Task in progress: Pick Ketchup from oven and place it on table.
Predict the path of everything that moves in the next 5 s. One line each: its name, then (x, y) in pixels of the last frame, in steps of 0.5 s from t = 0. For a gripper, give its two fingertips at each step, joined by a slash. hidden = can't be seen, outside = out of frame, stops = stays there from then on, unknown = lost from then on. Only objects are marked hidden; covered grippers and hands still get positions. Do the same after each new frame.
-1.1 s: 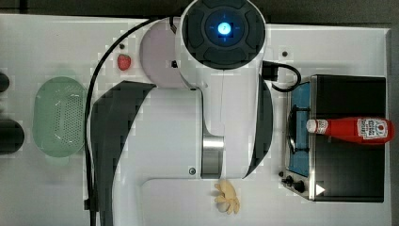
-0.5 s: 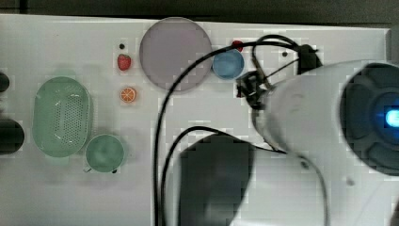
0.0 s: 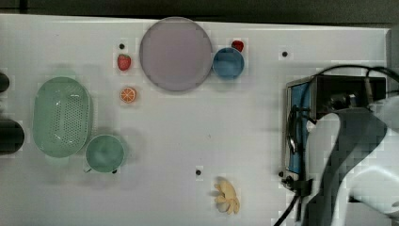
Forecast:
red ketchup bottle: (352, 130) (352, 130) (351, 131) (350, 132) (350, 130) (315, 110) (274, 89) hidden hidden hidden hidden
gripper: (338, 150)/(328, 111) (375, 138)/(372, 101) (381, 156)/(383, 123) (361, 148)/(365, 118) (360, 146)/(361, 122) (363, 116)/(361, 87) (251, 79)/(238, 54) (206, 99)/(192, 82) (217, 128)/(205, 112) (221, 133)/(207, 113) (229, 115)/(213, 91)

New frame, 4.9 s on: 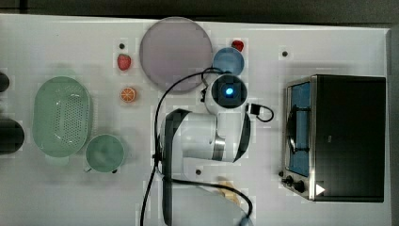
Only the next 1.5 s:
gripper: (226, 125)/(210, 102) (234, 90)/(212, 59) (241, 84)/(216, 48) (241, 92)/(217, 57)

